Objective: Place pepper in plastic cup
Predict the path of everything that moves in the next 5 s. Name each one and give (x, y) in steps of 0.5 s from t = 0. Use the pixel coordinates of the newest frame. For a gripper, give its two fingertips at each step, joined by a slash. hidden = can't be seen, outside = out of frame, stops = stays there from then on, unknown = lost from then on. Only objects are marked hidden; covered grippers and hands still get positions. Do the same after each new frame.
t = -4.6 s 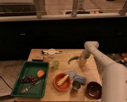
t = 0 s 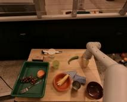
green chili pepper: (73, 59) (73, 59) (73, 59) (73, 59) (73, 60) (73, 62) (71, 62) (70, 62) (69, 62) (68, 63) (66, 63)
robot's right gripper: (85, 66)/(83, 57) (84, 65)/(81, 55) (81, 64)/(77, 55) (79, 64)/(74, 55) (77, 62)/(74, 59) (76, 61)/(76, 60) (77, 60)/(77, 60) (77, 59)/(77, 59) (75, 59)/(75, 59) (72, 60)/(71, 59) (69, 60)/(69, 60)

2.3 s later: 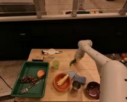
green chili pepper: (73, 62) (72, 62) (71, 62) (69, 62) (68, 63) (67, 63) (66, 63) (65, 63) (64, 63) (62, 63) (61, 63)
robot's right gripper: (76, 61)/(76, 60) (77, 60)/(77, 60) (77, 60)/(77, 59) (77, 59)/(76, 59) (74, 60)/(74, 59) (70, 60)/(70, 60) (68, 61)/(67, 61) (65, 62)/(65, 62) (64, 63)/(64, 62) stops

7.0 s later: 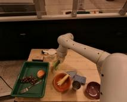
green chili pepper: (57, 64) (55, 63) (54, 62) (53, 62) (53, 65) (54, 66) stops
robot's right gripper: (59, 62)/(58, 61) (56, 61)/(56, 61) (56, 61)/(54, 60) (58, 63)/(51, 57) (60, 64)/(50, 57) (60, 64)/(50, 57) (60, 63)/(51, 56) stops

